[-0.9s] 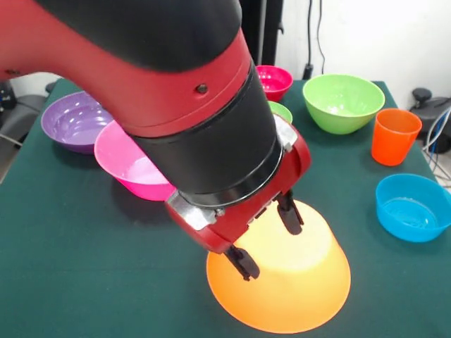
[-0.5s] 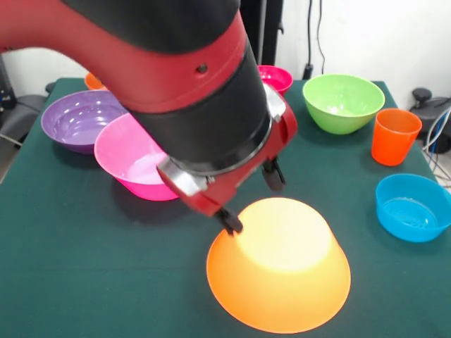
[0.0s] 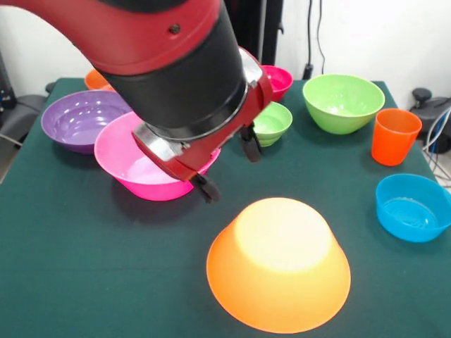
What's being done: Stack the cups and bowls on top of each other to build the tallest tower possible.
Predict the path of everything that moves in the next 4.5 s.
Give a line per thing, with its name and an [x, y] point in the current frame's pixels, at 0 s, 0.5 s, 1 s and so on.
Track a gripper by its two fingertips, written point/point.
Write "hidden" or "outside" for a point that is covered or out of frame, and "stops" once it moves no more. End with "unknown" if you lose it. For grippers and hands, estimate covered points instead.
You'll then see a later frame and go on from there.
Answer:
gripper: [256, 160]/[225, 190] [213, 150]/[182, 177] [149, 151]/[115, 176] [122, 145]/[88, 167] [117, 148]/[83, 169] [110, 156]/[77, 177] [131, 157]/[99, 179] [167, 164]/[135, 187] [186, 164]/[156, 188] [184, 163]/[153, 186]

